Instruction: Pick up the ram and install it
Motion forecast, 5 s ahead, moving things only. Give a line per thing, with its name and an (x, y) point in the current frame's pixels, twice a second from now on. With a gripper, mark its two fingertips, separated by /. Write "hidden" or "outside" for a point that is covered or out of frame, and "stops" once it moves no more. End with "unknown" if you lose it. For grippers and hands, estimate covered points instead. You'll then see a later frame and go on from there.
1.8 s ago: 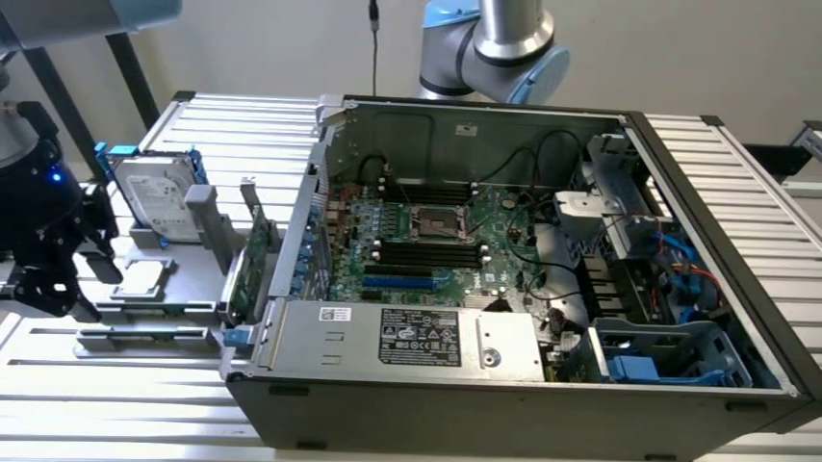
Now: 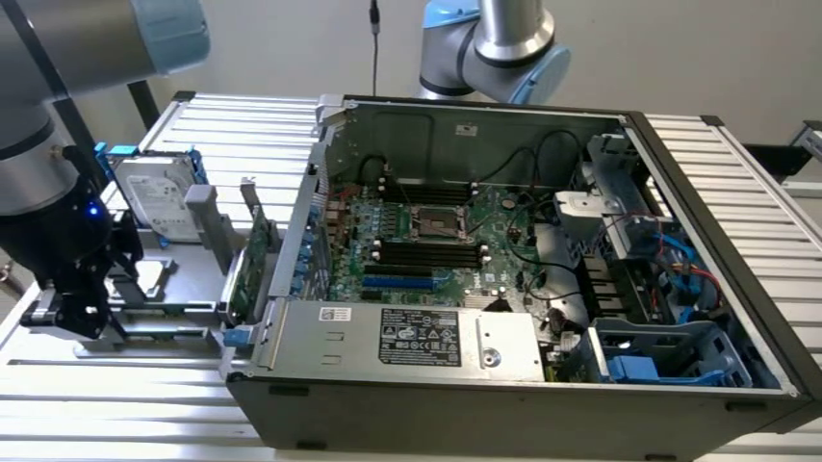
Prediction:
gripper: (135, 304)/(116, 339) (137, 312)/(118, 347) (139, 320)/(120, 356) (141, 325)/(124, 361) (144, 323)/(128, 359) stops

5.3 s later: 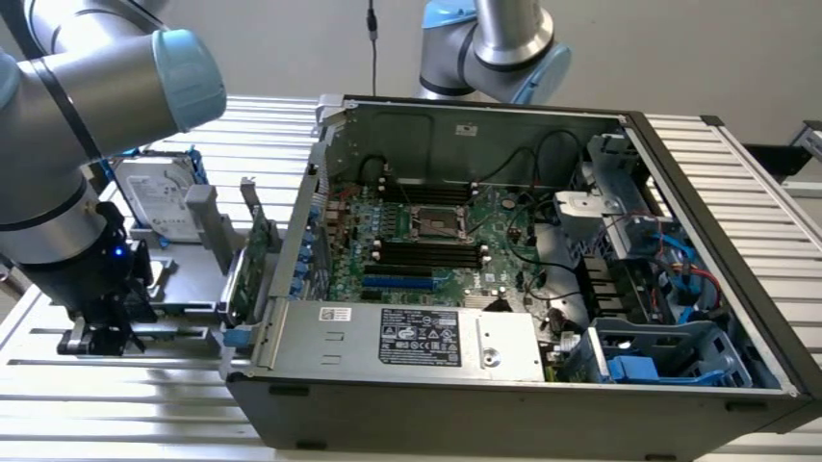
green RAM module: (144, 336) (144, 336) (144, 336) (144, 336) (144, 332) (145, 329) (145, 327) (144, 326) (140, 318) (136, 311) (133, 303)
gripper: (146, 322)/(132, 355) (145, 325)/(134, 352) (144, 330)/(138, 346) (146, 329)/(140, 344) (148, 326)/(142, 340) (146, 331)/(145, 334) (146, 330)/(145, 334) (145, 329)/(143, 332) (140, 323)/(139, 326) (133, 313)/(132, 316) (127, 301)/(125, 305)

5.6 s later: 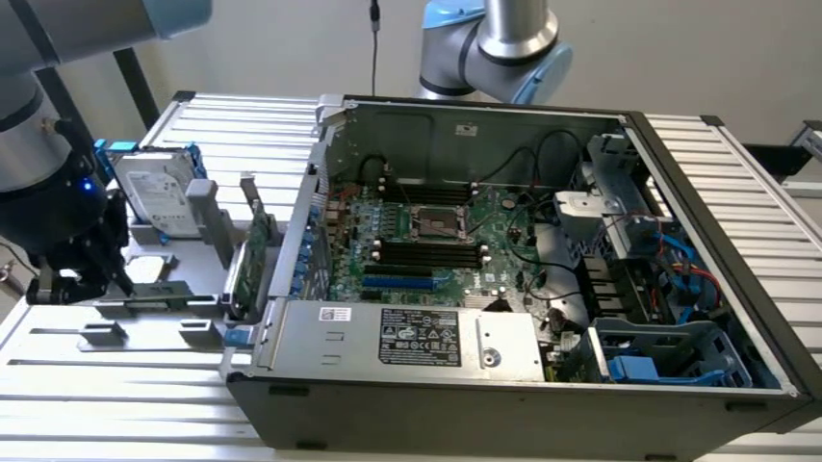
green RAM module: (128, 294) (123, 280) (123, 265) (126, 250) (132, 232) (140, 213) (155, 193) (176, 182) (202, 178) (231, 175) (258, 173)
gripper: (121, 291)/(120, 294) (117, 281)/(115, 284) (116, 266)/(114, 270) (123, 249)/(122, 252) (134, 229)/(132, 232) (145, 209)/(144, 212) (159, 187)/(158, 190) (183, 177)/(181, 180) (210, 174)/(208, 177) (237, 171)/(236, 174) (264, 170)/(264, 172)

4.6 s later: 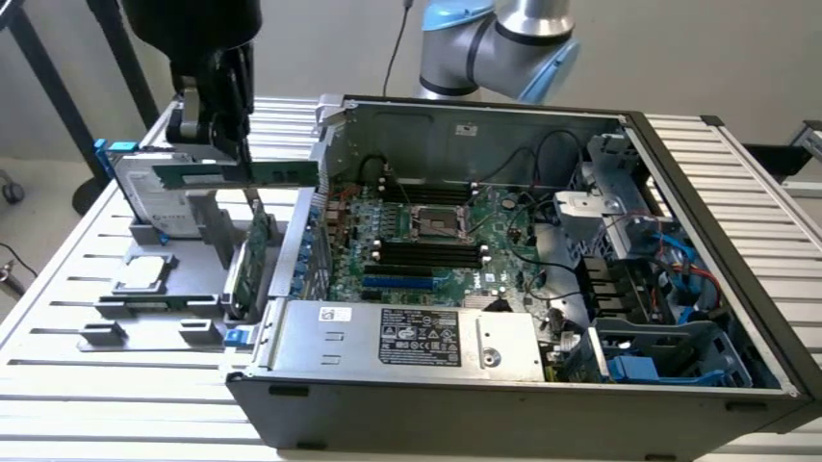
green RAM module: (236, 175) (264, 173) (289, 171) (310, 170) (332, 169) (354, 167) (371, 168) (388, 171) (399, 177) (407, 182) (412, 184)
gripper: (242, 171)/(241, 174) (270, 169)/(269, 172) (297, 168)/(296, 171) (322, 168)/(321, 171) (341, 166)/(341, 169) (357, 164)/(357, 167) (373, 165)/(373, 168) (390, 170)/(390, 172) (401, 176)/(401, 178) (408, 182)/(408, 185) (413, 189)/(413, 191)

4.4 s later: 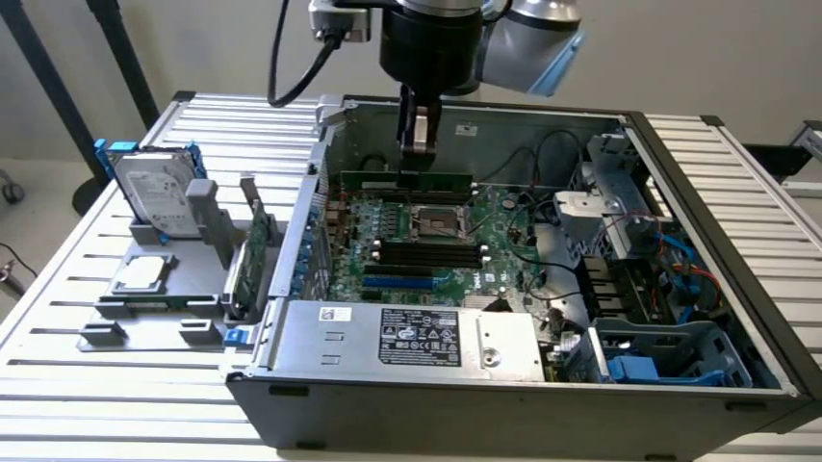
green RAM module: (406, 182) (411, 184) (415, 185) (420, 186) (425, 188) (430, 191) (435, 194) (441, 196) (440, 203) (439, 212) (439, 212)
gripper: (407, 181)/(407, 183) (412, 187)/(412, 190) (418, 193)/(418, 195) (422, 191)/(422, 193) (424, 186)/(424, 189) (430, 185)/(429, 187) (439, 190)/(438, 192) (440, 196)/(439, 198) (439, 203)/(439, 205) (439, 212)/(439, 214) (439, 212)/(439, 214)

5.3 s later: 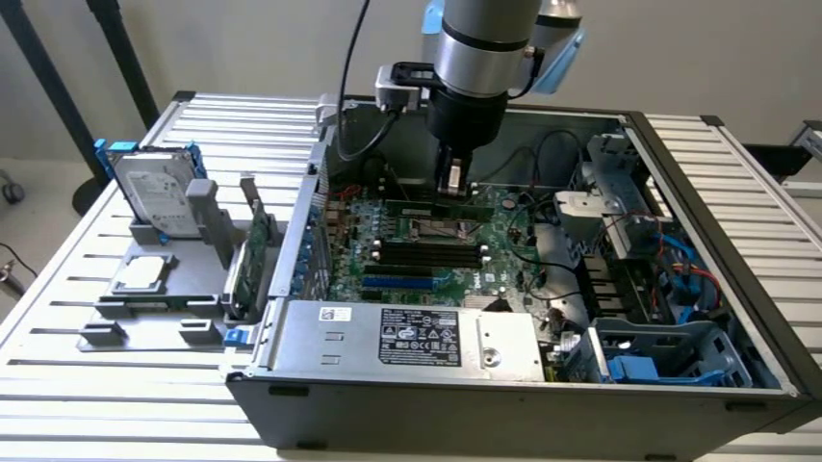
green RAM module: (439, 212) (438, 214) (437, 217) (435, 219) (432, 228) (432, 236) (432, 243) stops
gripper: (439, 212)/(439, 214) (439, 212)/(439, 214) (439, 214)/(439, 216) (434, 221)/(434, 223) (432, 229)/(432, 231) (432, 236)/(432, 239) (431, 242)/(431, 244) stops

